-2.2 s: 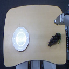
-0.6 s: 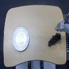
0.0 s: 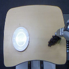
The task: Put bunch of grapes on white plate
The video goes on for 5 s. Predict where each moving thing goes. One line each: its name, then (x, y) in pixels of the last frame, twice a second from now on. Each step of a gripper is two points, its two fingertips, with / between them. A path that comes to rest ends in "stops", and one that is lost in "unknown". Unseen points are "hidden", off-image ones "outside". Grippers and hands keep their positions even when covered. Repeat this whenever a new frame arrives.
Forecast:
bunch of dark purple grapes: (55, 40) (55, 40) (54, 40) (54, 41) (53, 40) (53, 39) (53, 38) (52, 36) (52, 33) (48, 34) (40, 36)
grey robot gripper: (56, 34)/(58, 36) (53, 37)/(56, 39) (51, 37)/(55, 40) (50, 38)/(54, 40) (50, 38)/(53, 40) (51, 37)/(52, 38) (51, 36)/(52, 37) (51, 35)/(52, 36) (50, 32)/(51, 33) (46, 33)/(47, 34) (38, 35)/(39, 36)

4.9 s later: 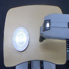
bunch of dark purple grapes: (43, 35) (28, 37) (22, 38) (18, 40) (18, 40) (19, 40) (19, 40) stops
grey robot gripper: (41, 35)/(42, 36) (26, 37)/(27, 37) (20, 38)/(21, 38) (16, 39)/(17, 40) (16, 40)/(17, 40) (17, 39)/(18, 40) (18, 40)/(19, 40) (18, 40)/(19, 41) (15, 39)/(21, 41) (11, 38)/(21, 41) (8, 34)/(17, 36)

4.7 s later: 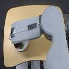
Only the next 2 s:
grey robot gripper: (10, 38)/(20, 40) (6, 31)/(16, 33) (8, 26)/(17, 28) (19, 25)/(25, 28) (34, 25)/(38, 28)

